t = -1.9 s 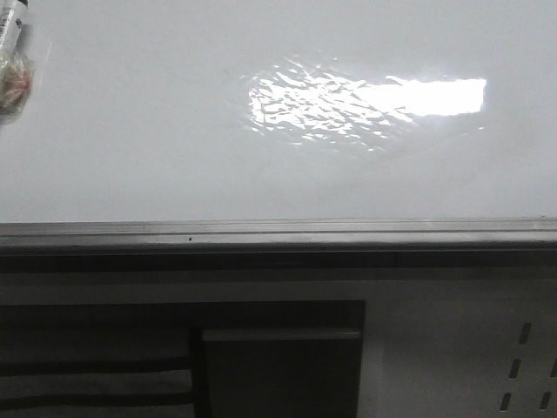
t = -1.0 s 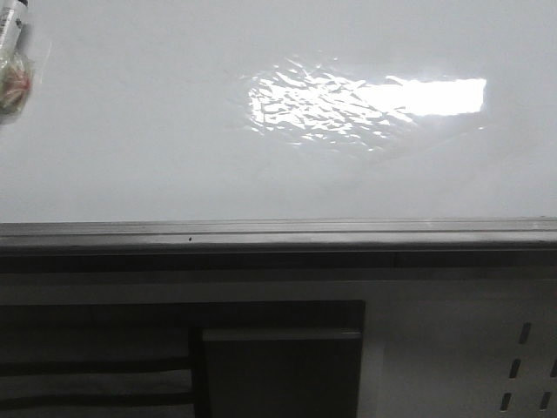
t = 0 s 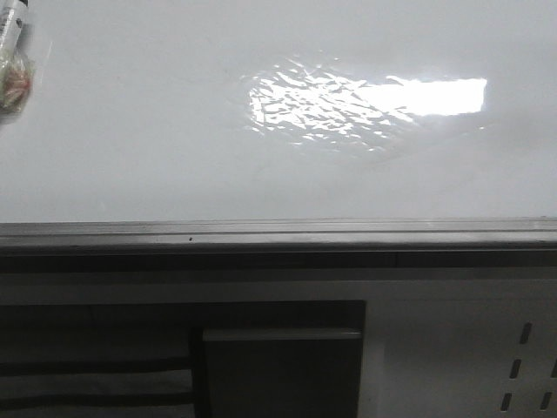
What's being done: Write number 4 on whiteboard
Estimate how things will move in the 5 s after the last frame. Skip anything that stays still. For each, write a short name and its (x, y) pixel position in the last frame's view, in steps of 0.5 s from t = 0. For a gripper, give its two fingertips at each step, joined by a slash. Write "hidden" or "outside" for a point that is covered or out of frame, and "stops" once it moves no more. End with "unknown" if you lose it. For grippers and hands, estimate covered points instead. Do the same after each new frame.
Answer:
black-tipped marker wrapped in tape: (10, 61) (10, 61) (10, 61) (10, 61) (10, 61) (11, 60) (13, 58) (18, 63) (71, 45) (151, 22) (207, 7)
robot's left gripper: outside outside outside outside outside outside/(5, 57) outside/(32, 79) (13, 80)/(24, 81) (52, 52)/(58, 55) outside outside

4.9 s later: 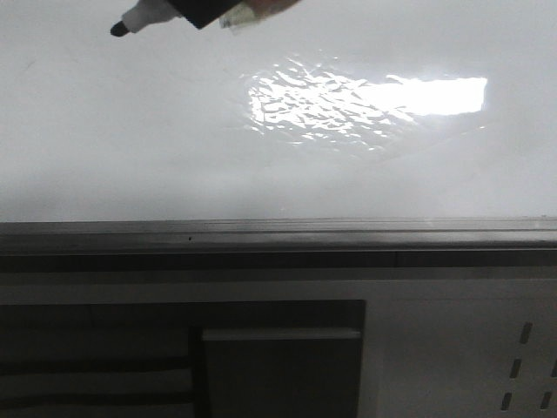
black-tipped marker wrapped in tape: (207, 7) (207, 8) (222, 7) (398, 25) (482, 34) (439, 28) (388, 62) (377, 94) (436, 85) (425, 119) (426, 116)
robot's right gripper: outside outside outside outside outside outside (432, 4)/(445, 7) (387, 84)/(400, 84) (466, 31)/(479, 33) (440, 41)/(453, 43) (451, 70)/(463, 71)

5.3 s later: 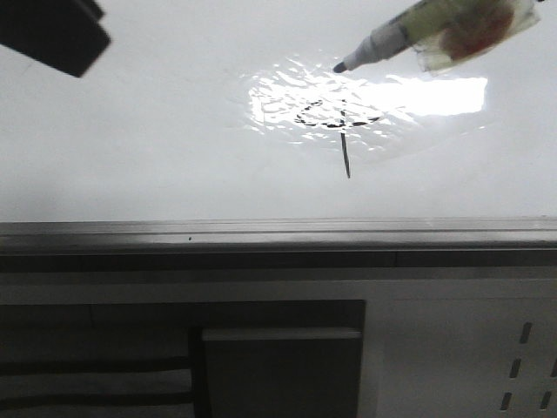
black-tipped marker wrapped in tape: (458, 26) (463, 26) (465, 26) (294, 19) (123, 12) hidden (1, 66) stops
robot's left gripper: outside outside/(407, 13) outside/(460, 15) (447, 3)/(455, 12) outside outside outside outside outside outside outside

